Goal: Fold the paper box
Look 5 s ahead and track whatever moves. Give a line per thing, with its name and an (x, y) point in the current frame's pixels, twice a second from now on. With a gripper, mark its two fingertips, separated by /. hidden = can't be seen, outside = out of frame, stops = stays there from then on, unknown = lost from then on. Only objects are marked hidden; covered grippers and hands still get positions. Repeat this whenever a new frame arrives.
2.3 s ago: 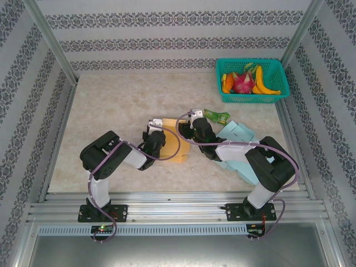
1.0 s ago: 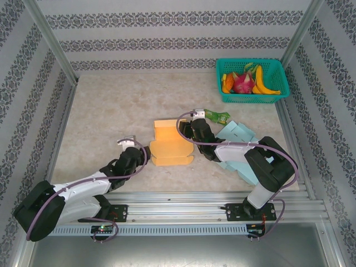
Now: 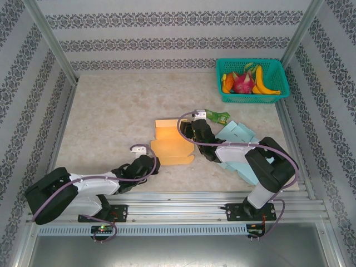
orange paper box: (172, 142) (171, 132) (155, 118) (165, 122) (175, 125) (177, 126) (177, 126) (178, 125) (179, 125) (180, 130) (182, 128)
robot's left gripper: (154, 160)/(158, 160) (153, 144)/(153, 144) (152, 111)/(152, 111) (160, 110)/(160, 110) (175, 106)/(176, 116) (153, 103)/(160, 112) (171, 107)/(174, 120) (177, 105)/(179, 115) (181, 110)/(181, 110) (181, 114)/(181, 114) (182, 115)/(182, 115)
robot's right gripper: (185, 122)/(193, 122) (185, 122)/(197, 121) (202, 107)/(215, 105) (219, 112)/(234, 111) (229, 112)/(245, 113) (221, 117)/(235, 116) (213, 123)/(226, 121) (207, 124)/(218, 120) (203, 124)/(212, 118) (203, 125)/(211, 117) (204, 127)/(211, 118)

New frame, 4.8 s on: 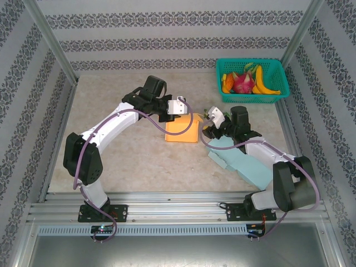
orange paper box: (182, 127) (182, 130) (182, 131) (182, 131) (183, 132) (183, 135) (180, 139) stops
robot's left gripper: (182, 113)/(182, 113) (182, 115)/(182, 115) (182, 117)/(182, 117) (183, 117)/(183, 117) (182, 118)/(182, 118) (185, 120)/(185, 120) (187, 124)/(187, 125) (190, 127)/(190, 127) (189, 127)/(189, 127) (182, 114)/(184, 123) (138, 101)/(155, 99)
robot's right gripper: (202, 127)/(209, 118) (206, 126)/(213, 117) (204, 128)/(211, 119) (201, 129)/(207, 119) (206, 124)/(214, 115) (201, 128)/(207, 119) (197, 135)/(201, 125) (196, 137)/(198, 128) (197, 133)/(197, 133) stops

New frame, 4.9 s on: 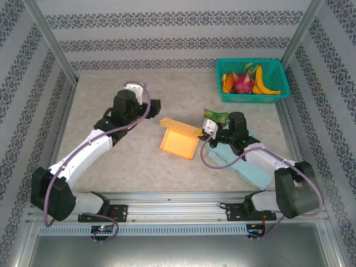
orange paper box: (180, 138) (179, 138) (178, 138) (176, 139) (174, 141) (174, 142) stops
robot's left gripper: (142, 99)/(158, 101) (148, 112)/(164, 103) (151, 121)/(166, 112) (156, 124)/(169, 116) (162, 128)/(173, 121) (156, 138)/(167, 132) (154, 139)/(164, 133) (155, 140)/(166, 135) (149, 144)/(163, 138) (144, 147)/(159, 140) (150, 150)/(165, 143)
robot's right gripper: (196, 132)/(196, 132) (195, 132)/(195, 132) (190, 132)/(190, 132) (189, 131)/(189, 131) (188, 132)/(188, 132) (187, 140)/(190, 129) (190, 140)/(197, 128) (189, 128)/(201, 123) (185, 141)/(197, 137) (185, 141)/(197, 138) (183, 142)/(193, 141)

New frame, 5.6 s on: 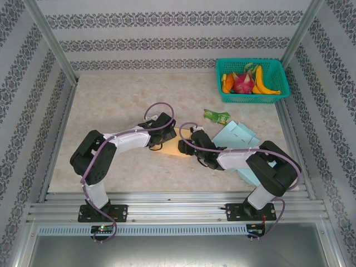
robot's left gripper: (155, 140)/(170, 133) (154, 143)/(172, 135) (152, 146)/(169, 138) (150, 149)/(167, 140) (152, 148)/(168, 140) stops
robot's right gripper: (181, 143)/(190, 143) (180, 142)/(189, 142) (180, 142)/(189, 142) (179, 142)/(188, 143) (179, 142)/(188, 143) (179, 142)/(188, 143) (179, 142)/(188, 143) (182, 147)/(192, 147) (184, 150)/(193, 149) (184, 152)/(194, 150) (180, 153)/(188, 152)

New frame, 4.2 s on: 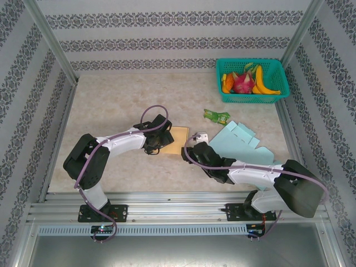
orange paper box: (171, 140) (171, 140) (171, 140) (171, 140) (171, 140) (171, 140) (170, 138) (171, 135) (171, 133) stops
robot's left gripper: (154, 148)/(168, 141) (154, 148)/(168, 141) (154, 148)/(168, 141) (154, 148)/(168, 140) (154, 148)/(168, 140) (154, 147)/(168, 140) (154, 146)/(168, 139) (155, 144)/(168, 137) (156, 143)/(170, 136) (156, 140)/(169, 133) (157, 143)/(171, 135)
robot's right gripper: (184, 148)/(194, 147) (181, 154)/(191, 153) (179, 153)/(187, 152) (179, 153)/(186, 152) (179, 153)/(185, 152) (180, 153)/(186, 152) (180, 150)/(185, 149) (181, 148)/(187, 146) (182, 144)/(188, 143) (181, 138)/(187, 136) (182, 135)/(188, 134)

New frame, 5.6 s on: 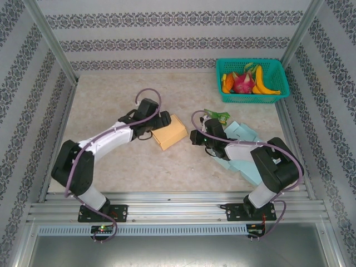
robot's left gripper: (151, 124)/(167, 119) (159, 118)/(171, 114) (167, 124)/(179, 122) (169, 124)/(181, 123) (165, 126)/(177, 123) (154, 129)/(168, 125) (152, 140)/(165, 136) (157, 143)/(171, 139) (161, 145)/(175, 142) (160, 145)/(175, 142) (159, 142)/(174, 138)
robot's right gripper: (192, 134)/(192, 134) (188, 136)/(188, 136) (187, 134)/(187, 134) (187, 133)/(187, 133) (187, 131)/(187, 131) (189, 133)/(189, 133) (182, 153)/(182, 153) (180, 153)/(180, 153) (179, 153)/(179, 153) (179, 152)/(179, 152) (183, 151)/(183, 151)

